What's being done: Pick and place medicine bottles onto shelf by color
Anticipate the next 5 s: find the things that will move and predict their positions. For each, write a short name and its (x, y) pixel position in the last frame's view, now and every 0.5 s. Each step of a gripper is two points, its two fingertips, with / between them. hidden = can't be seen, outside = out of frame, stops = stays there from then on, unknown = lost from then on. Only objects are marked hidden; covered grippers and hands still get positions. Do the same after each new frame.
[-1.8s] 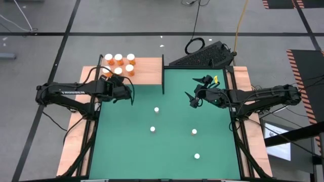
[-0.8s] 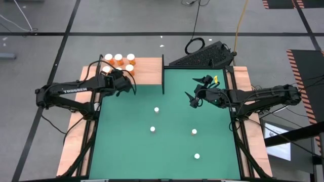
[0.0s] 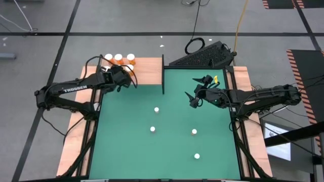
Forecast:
robot's left gripper: (116, 71)/(121, 74) (117, 78)/(122, 81) (110, 79)/(116, 81) (108, 78)/(114, 80) (107, 75)/(113, 77) (113, 80)/(119, 83) (126, 83)/(131, 87) (138, 88)/(141, 94) (153, 105)/(155, 112) (154, 112)/(155, 120) (152, 104)/(157, 115)
robot's right gripper: (185, 91)/(192, 79) (185, 91)/(192, 79) (185, 91)/(192, 79) (185, 91)/(192, 79) (185, 91)/(192, 79) (184, 91)/(192, 79) (183, 90)/(192, 79) (178, 101)/(183, 89) (176, 110)/(180, 97) stops

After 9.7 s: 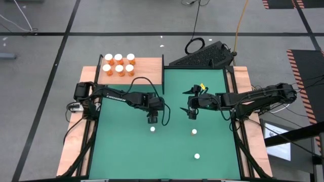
robot's left gripper: (157, 107)/(157, 112) (157, 107)/(157, 111) (158, 98)/(158, 103) (155, 74)/(156, 79) (146, 57)/(147, 61) (143, 57)/(145, 61) (142, 59)/(144, 63) (142, 57)/(143, 61) (143, 58)/(145, 62) (142, 57)/(145, 63) (141, 51)/(145, 59)

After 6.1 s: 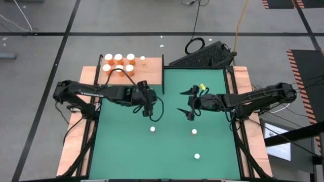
robot's left gripper: (154, 92)/(156, 102) (156, 104)/(157, 115) (160, 112)/(161, 123) (161, 116)/(162, 128) (162, 117)/(163, 128) (163, 111)/(165, 122) (164, 108)/(166, 119) (167, 110)/(169, 121) (182, 123)/(182, 135) (192, 138)/(191, 149) (192, 142)/(191, 153)
robot's right gripper: (177, 108)/(180, 94) (184, 127)/(184, 113) (201, 145)/(200, 130) (211, 153)/(209, 138) (209, 154)/(206, 140) (207, 162)/(203, 149) (201, 166)/(199, 154) (198, 165)/(196, 154) (197, 164)/(195, 153) (195, 163)/(194, 152) (194, 159)/(194, 154)

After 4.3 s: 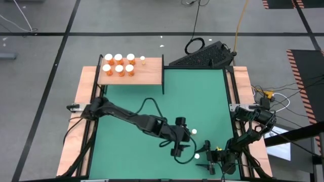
robot's left gripper: (191, 134)/(190, 145) (192, 141)/(191, 152) (192, 146)/(191, 157) (193, 149)/(192, 160) (193, 146)/(192, 157) (186, 143)/(185, 153) (185, 146)/(183, 156) (184, 145)/(183, 156) (183, 142)/(182, 152) (185, 146)/(184, 152) (184, 146)/(183, 150)
robot's right gripper: (196, 163)/(195, 152) (195, 160)/(194, 153) (194, 159)/(194, 155) (193, 157)/(193, 153) (188, 151)/(188, 147) (182, 153)/(183, 149) (179, 151)/(180, 148) stops

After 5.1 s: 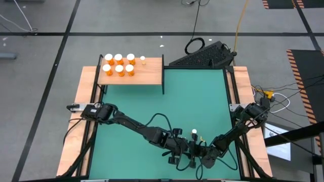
robot's left gripper: (184, 146)/(183, 150) (182, 144)/(182, 148) (171, 117)/(171, 122) (161, 91)/(161, 96) (156, 76)/(156, 80) (148, 67)/(149, 71) (144, 68)/(145, 71) (144, 68)/(145, 72) (143, 65)/(146, 71) (136, 62)/(140, 73) (139, 84)/(142, 94)
robot's right gripper: (179, 151)/(180, 147) (183, 153)/(184, 141) (189, 143)/(191, 130) (192, 138)/(194, 125) (192, 132)/(195, 120) (194, 115)/(201, 104) (192, 106)/(200, 95) (190, 104)/(197, 93) (190, 104)/(197, 93) (188, 110)/(194, 98) (186, 119)/(189, 107)

